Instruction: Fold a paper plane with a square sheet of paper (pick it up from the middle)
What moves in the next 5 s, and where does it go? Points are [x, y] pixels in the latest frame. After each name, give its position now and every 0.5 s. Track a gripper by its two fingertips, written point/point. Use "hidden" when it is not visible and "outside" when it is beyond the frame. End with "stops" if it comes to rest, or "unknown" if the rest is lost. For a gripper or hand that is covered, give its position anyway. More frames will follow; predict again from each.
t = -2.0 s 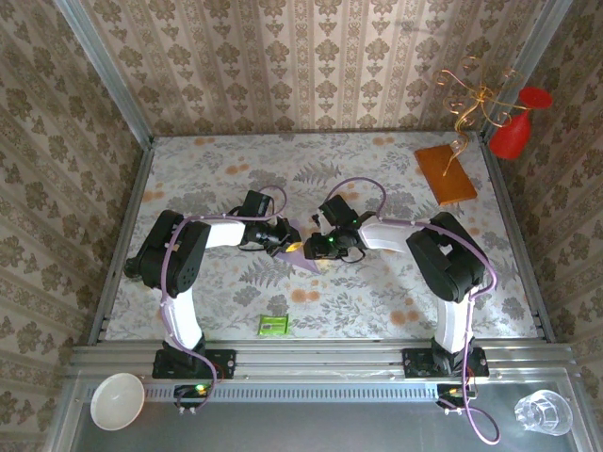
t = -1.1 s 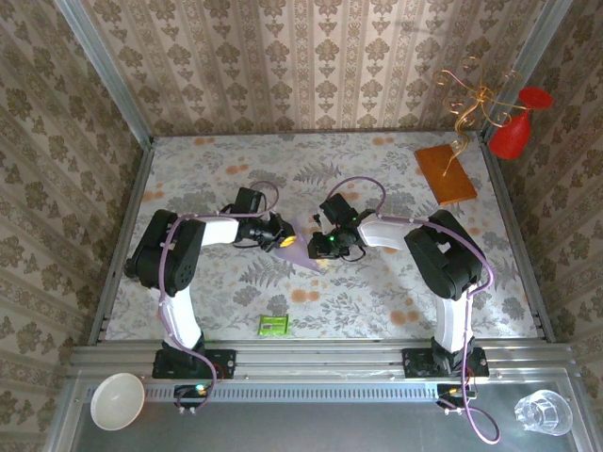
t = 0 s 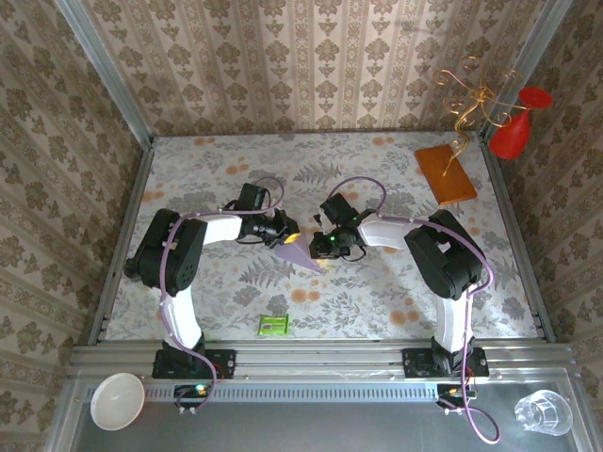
robot's left gripper: [299, 235]/[301, 233] [302, 239]/[304, 238] [301, 244]/[303, 243] [301, 244]/[302, 243] [301, 245]/[302, 244] [300, 245]/[301, 244] [299, 246]/[300, 245] [300, 245]/[300, 245] [300, 245]/[301, 244] [300, 241]/[301, 241] [305, 251]/[306, 250]
robot's right gripper: [313, 255]/[317, 255] [313, 255]/[317, 255] [313, 255]/[317, 255] [311, 250]/[316, 250] [305, 256]/[306, 256] [305, 257]/[307, 257] [318, 267]/[319, 267] [329, 268]/[331, 269] [311, 258]/[311, 258] stops

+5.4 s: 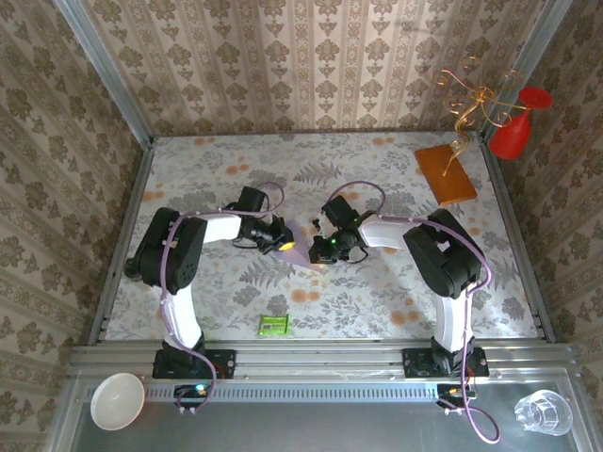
purple folded paper: [296, 246] [295, 245] [293, 245] [293, 245] [291, 241] [293, 216] [295, 204] [296, 200] [293, 199] [280, 202] [262, 208]
robot's left gripper: [293, 243]/[294, 242] [262, 226]/[263, 225] [250, 212]/[259, 204] [261, 235]/[273, 221] [259, 234]/[274, 215] [272, 218]/[285, 203] [295, 205]/[301, 198] [298, 199]/[301, 196] [299, 198]/[300, 197] [282, 198]/[284, 198] [267, 205]/[270, 206]
robot's right gripper: [315, 262]/[315, 262] [314, 261]/[315, 262] [301, 235]/[312, 236] [298, 233]/[309, 232] [300, 234]/[301, 234] [302, 205]/[303, 205] [305, 193]/[305, 193] [308, 189]/[308, 190] [307, 187]/[310, 192] [340, 186]/[351, 192] [363, 197]/[377, 203]

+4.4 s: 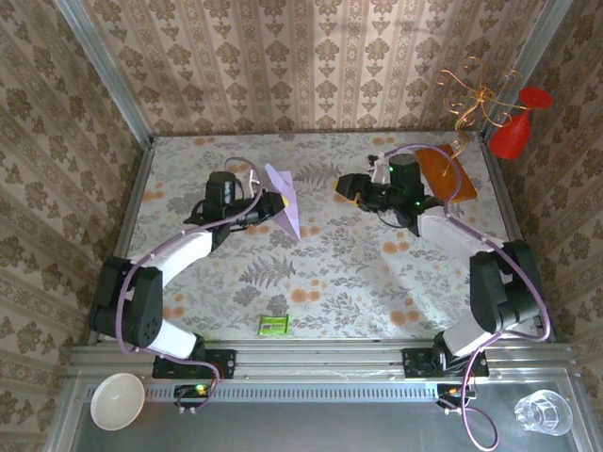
purple folded paper: [285, 201] [263, 207] [260, 211] [270, 219] [280, 228] [285, 230] [288, 230] [293, 231] [303, 234] [314, 236] [313, 236]
robot's left gripper: [287, 203]/[288, 202] [270, 200]/[273, 200] [268, 218]/[269, 219] [276, 227]/[280, 230] [286, 233]/[296, 237] [303, 221]/[321, 219] [281, 236]/[298, 229] [281, 237]/[296, 230] [303, 244]/[315, 238] stops
robot's right gripper: [333, 186]/[342, 192] [359, 196]/[373, 202] [372, 201]/[385, 207] [374, 201]/[387, 209] [374, 202]/[387, 210] [369, 203]/[382, 213] [349, 215]/[362, 224] [337, 223]/[350, 232] [327, 232]/[338, 241] [325, 245]/[333, 251] [321, 240]/[326, 244]

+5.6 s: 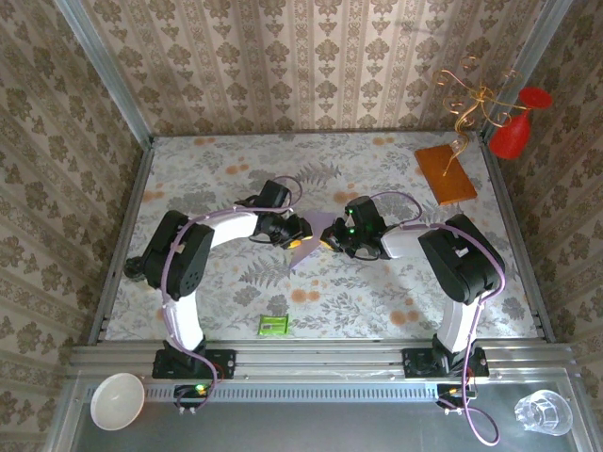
purple folded paper: [313, 236] [323, 228] [327, 226] [329, 226] [330, 228] [331, 230] [331, 231] [331, 232] stops
robot's left gripper: [301, 241]/[310, 236] [305, 238]/[321, 241] [316, 238]/[329, 249] [320, 240]/[330, 249] [322, 242]/[327, 247] [325, 246]/[327, 248] [322, 247]/[324, 248] [326, 243]/[327, 243] [329, 241]/[329, 240] [331, 244]/[331, 244] [327, 248]/[327, 248]
robot's right gripper: [321, 238]/[322, 239] [330, 231]/[331, 231] [336, 232]/[337, 233] [336, 232]/[337, 233] [335, 229]/[339, 235] [356, 217]/[366, 232] [363, 224]/[376, 238] [357, 227]/[371, 238] [342, 230]/[357, 238] [339, 229]/[354, 238] [336, 227]/[351, 235]

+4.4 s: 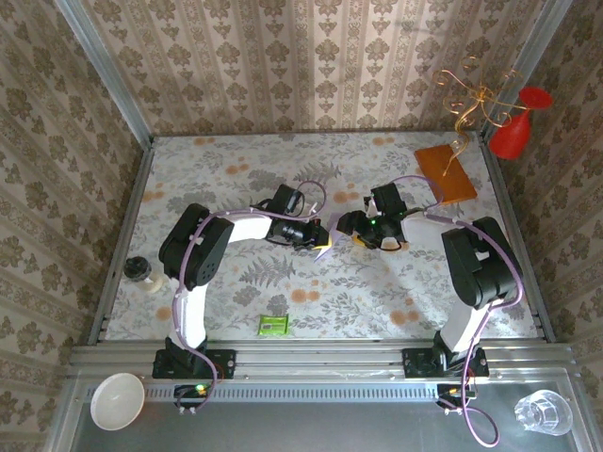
robot's left gripper: [330, 245]/[331, 244] [327, 247]/[328, 247] [327, 247]/[328, 246] [326, 247]/[328, 246] [325, 247]/[329, 244] [319, 246]/[325, 242] [314, 255]/[323, 252] [314, 255]/[320, 254] stops

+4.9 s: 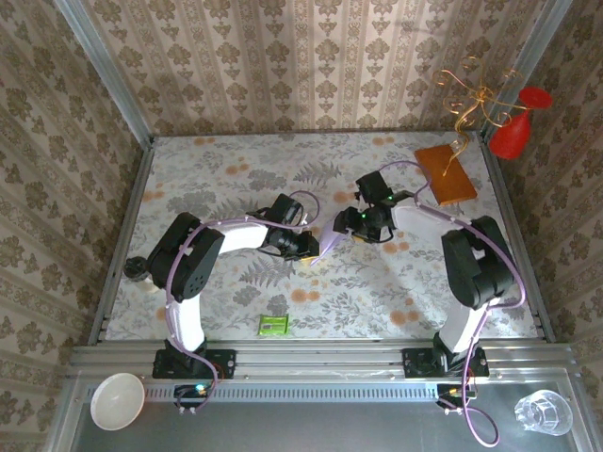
robot's left gripper: [314, 256]/[318, 255] [314, 256]/[318, 255] [314, 256]/[319, 255] [314, 256]/[318, 255] [314, 256]/[318, 255] [313, 256]/[318, 254] [320, 245]/[322, 245] [327, 249]/[328, 249] [326, 252]/[326, 252] [318, 260]/[318, 260] [307, 272]/[308, 271]
robot's right gripper: [338, 230]/[355, 235] [327, 230]/[331, 232] stops

